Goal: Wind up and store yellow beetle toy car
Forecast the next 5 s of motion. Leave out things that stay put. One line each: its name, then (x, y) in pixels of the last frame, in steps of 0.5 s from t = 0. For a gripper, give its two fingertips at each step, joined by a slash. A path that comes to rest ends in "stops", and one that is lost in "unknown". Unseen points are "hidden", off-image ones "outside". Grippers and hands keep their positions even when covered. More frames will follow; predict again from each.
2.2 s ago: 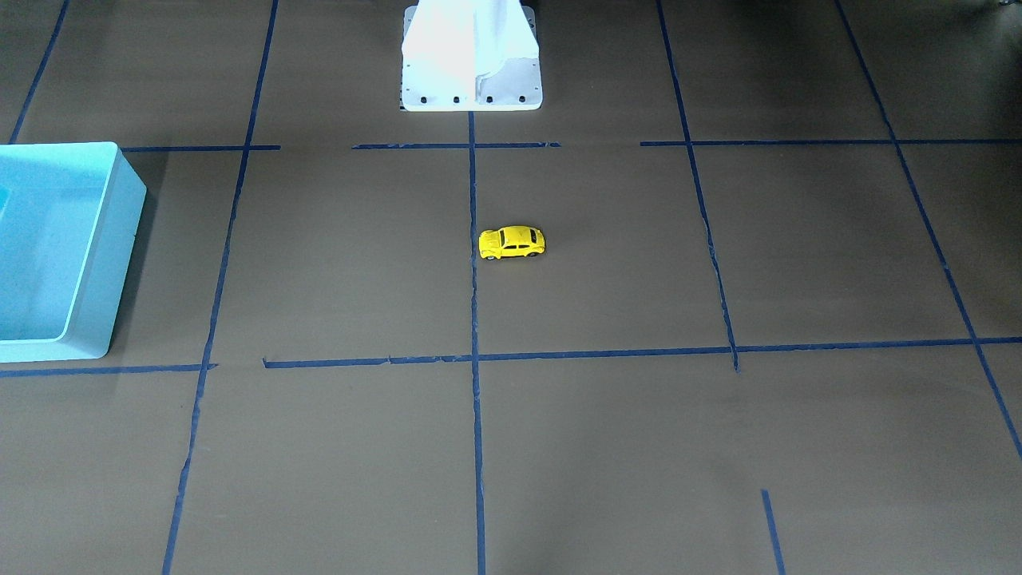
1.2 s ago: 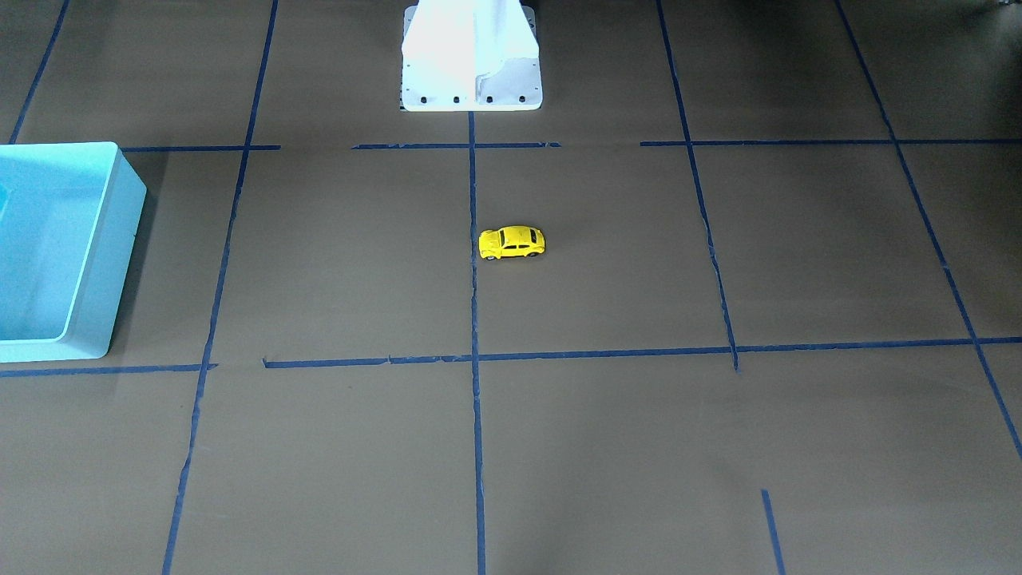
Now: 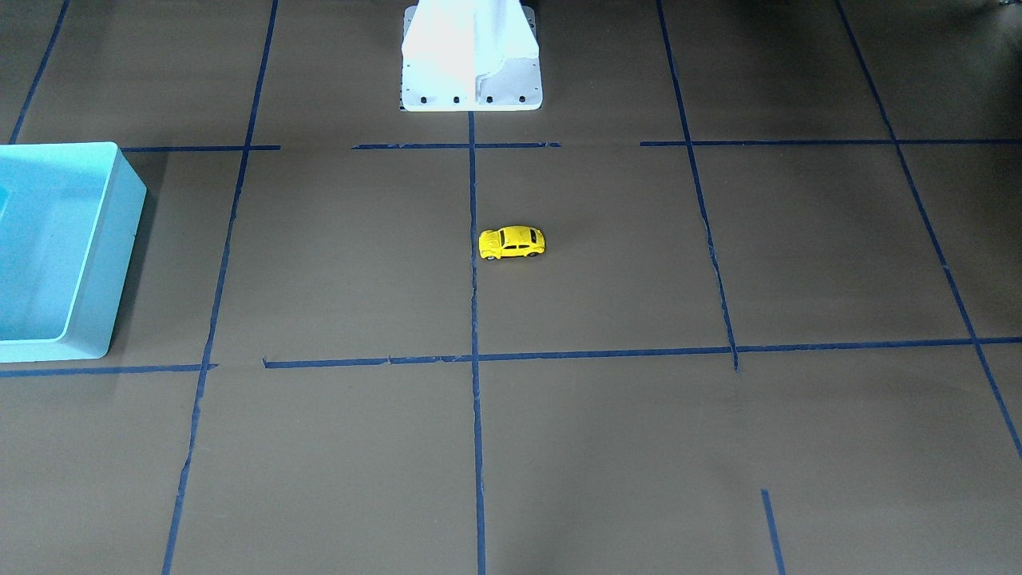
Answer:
robot's left gripper: outside outside/(992, 136) (947, 175)/(876, 145) (798, 191)/(743, 151) (656, 173)/(633, 126) (594, 209)/(588, 161) (556, 236)/(554, 188) (533, 242)/(531, 195) (525, 257)/(523, 210) (515, 270)/(512, 223) (508, 263)/(507, 217)

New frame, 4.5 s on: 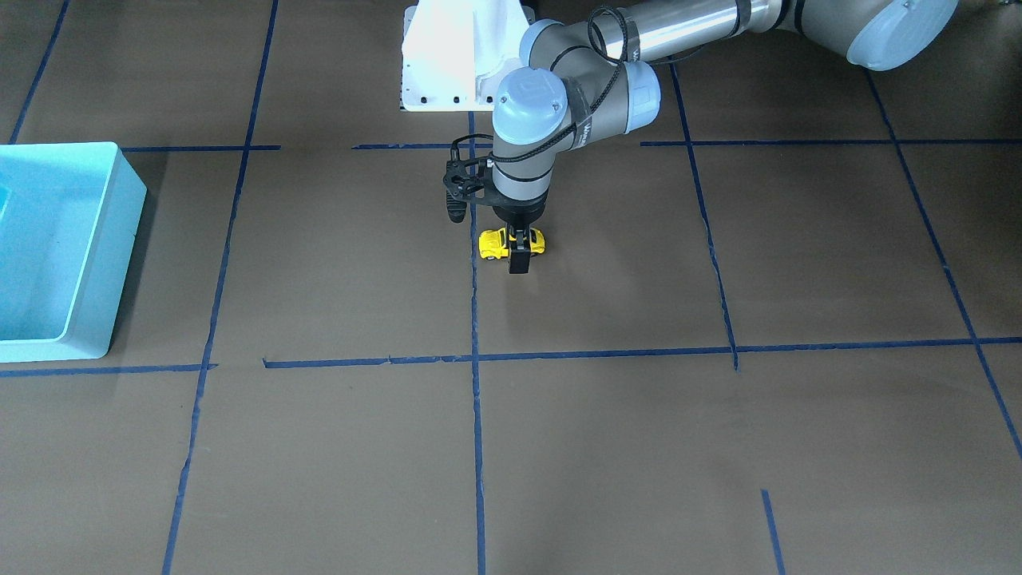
yellow beetle toy car: (513, 243) (513, 243) (513, 243) (513, 243) (510, 243) (507, 243) (505, 243) (496, 246) (509, 248) (536, 250) (564, 251)
robot's left gripper: (515, 269)/(512, 223) (508, 262)/(506, 216) (506, 263)/(504, 217) (500, 267)/(498, 221) (498, 266)/(496, 223) (499, 260)/(498, 235) (492, 259)/(492, 234) (478, 261)/(479, 237) (483, 267)/(485, 243) (509, 267)/(510, 243) (550, 266)/(550, 240)

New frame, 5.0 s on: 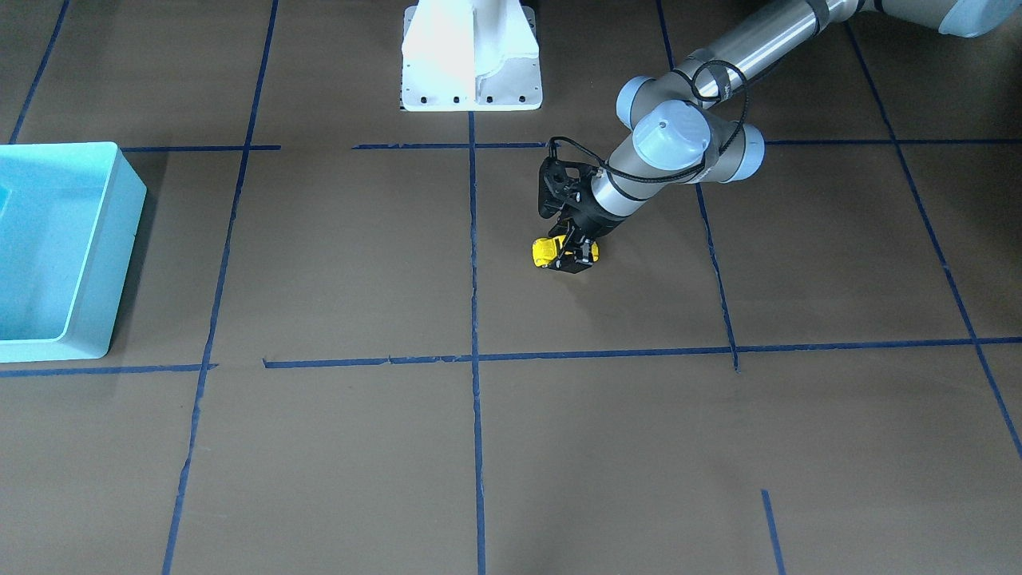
yellow beetle toy car: (565, 251) (407, 262) (249, 273) (198, 277) (163, 280) stops
robot's left gripper: (552, 266)/(552, 239) (579, 269)/(578, 223) (614, 275)/(606, 225) (692, 263)/(670, 210) (784, 248)/(743, 200) (909, 246)/(848, 219) (1000, 224)/(936, 213) outside/(1001, 186) outside outside outside
robot's right gripper: outside outside outside outside outside outside outside (62, 222)/(4, 274) (122, 226)/(91, 282) (153, 243)/(142, 298) (163, 251)/(156, 305)

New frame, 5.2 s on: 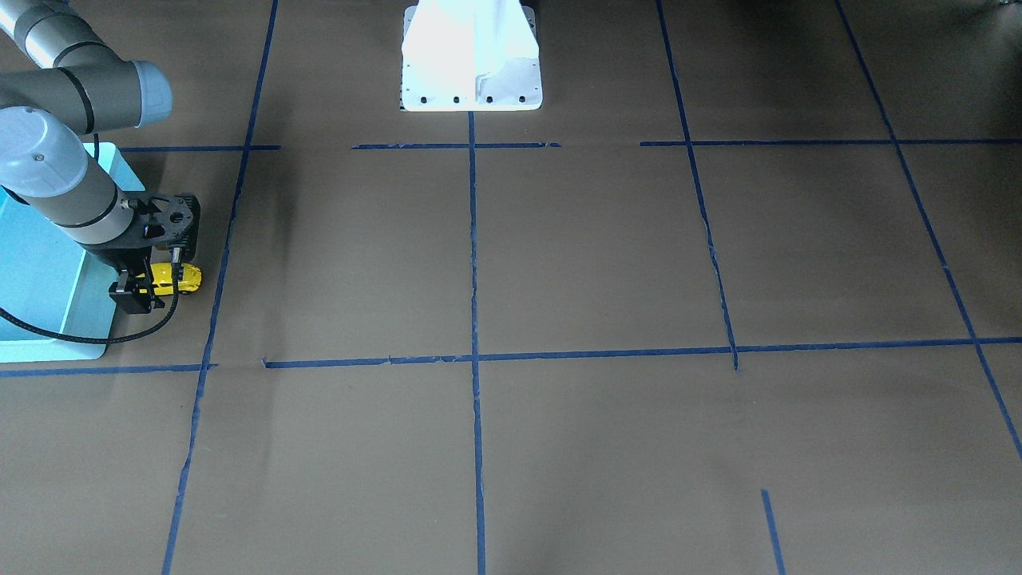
yellow beetle toy car: (163, 280) (164, 282) (164, 284) (129, 262) (75, 227) (36, 209) (33, 229) (30, 249) (32, 260) stops
robot's right gripper: (164, 252)/(158, 305) (163, 257)/(156, 310) (164, 262)/(160, 306) (167, 264)/(164, 290) (110, 214)/(103, 242) (24, 193)/(19, 220) (16, 224)/(10, 250) (23, 238)/(17, 263) (28, 244)/(22, 269) (30, 249)/(24, 273) (35, 242)/(27, 278)

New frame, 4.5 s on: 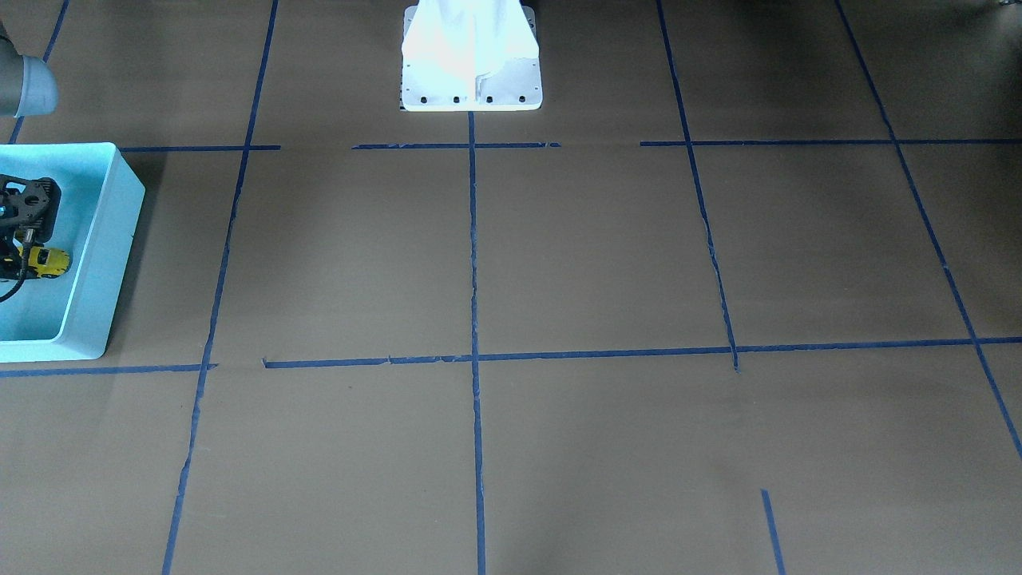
robot's right gripper: (30, 249)/(25, 273) (35, 241)/(27, 279) (34, 224)/(23, 275) outside outside outside outside outside outside outside outside

